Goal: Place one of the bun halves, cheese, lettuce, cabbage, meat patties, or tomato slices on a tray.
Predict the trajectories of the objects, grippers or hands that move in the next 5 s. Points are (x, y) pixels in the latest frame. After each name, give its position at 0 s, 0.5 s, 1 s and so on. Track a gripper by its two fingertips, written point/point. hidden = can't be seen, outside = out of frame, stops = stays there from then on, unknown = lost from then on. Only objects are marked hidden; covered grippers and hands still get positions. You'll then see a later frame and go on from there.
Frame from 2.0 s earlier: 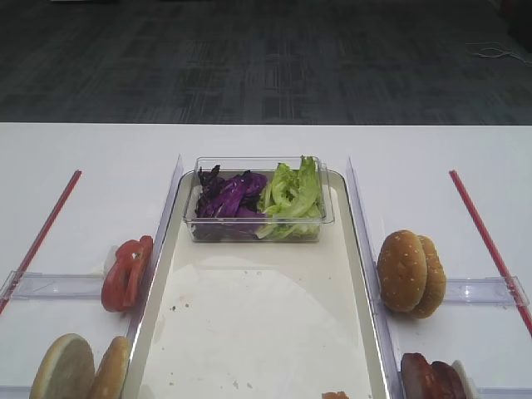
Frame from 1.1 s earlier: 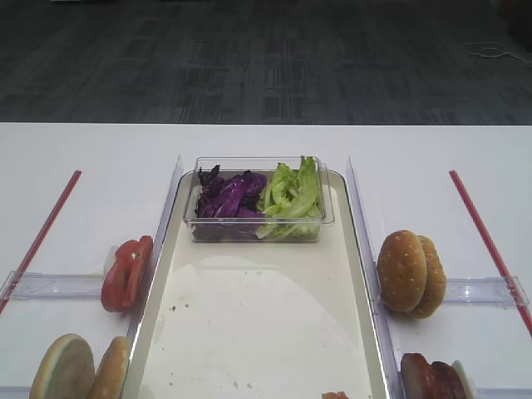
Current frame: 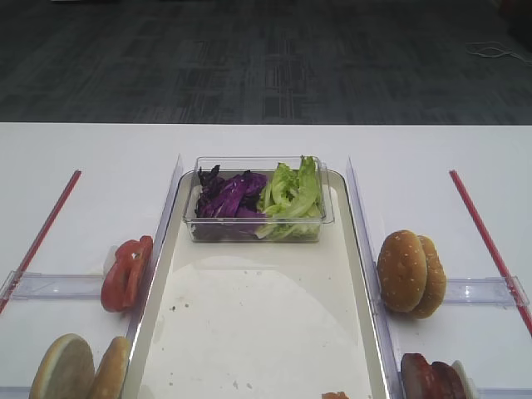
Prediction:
plain bun half: (109, 378) (109, 378) (109, 378) (109, 378) (109, 378) (109, 378) (109, 378) (109, 378) (101, 379) (87, 379) (93, 368)
robot's left gripper: outside outside outside outside/(35, 346) (34, 378)/(85, 383) (78, 373)/(125, 376) (94, 366)/(137, 370) (93, 377)/(135, 382) (91, 385)/(116, 389) (73, 382)/(86, 385) (89, 354)/(102, 356)

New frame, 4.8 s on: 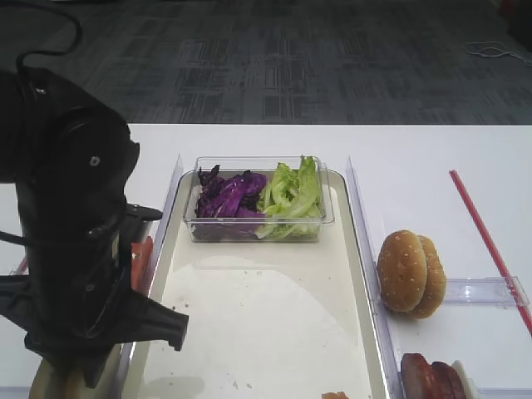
plain bun half: (86, 377) (104, 354) (127, 349) (185, 349) (229, 330) (256, 325) (262, 326) (263, 327) (265, 333) (275, 345) (281, 350)
robot's left gripper: (78, 374)/(91, 376) (92, 337)/(105, 339) (114, 345)/(128, 346) (169, 351)/(181, 351) (209, 336)/(218, 333) (238, 329)/(244, 326) (243, 332)/(250, 328) (243, 335)/(249, 331) (241, 334)/(254, 325) (238, 334)/(260, 318) (241, 324)/(263, 308)

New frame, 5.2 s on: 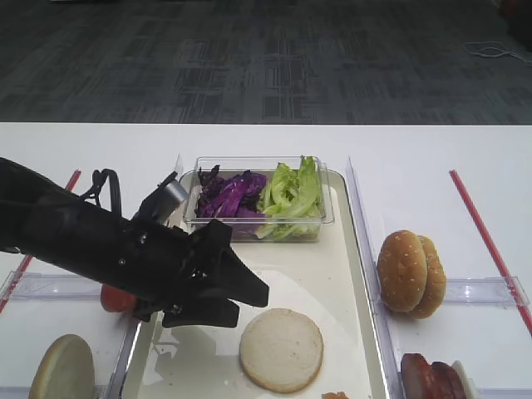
robot's left gripper: (241, 317)/(263, 300) (226, 310)/(252, 295) (171, 298)/(204, 288) (108, 255)/(145, 252) (28, 223)/(69, 226) outside outside outside outside outside outside

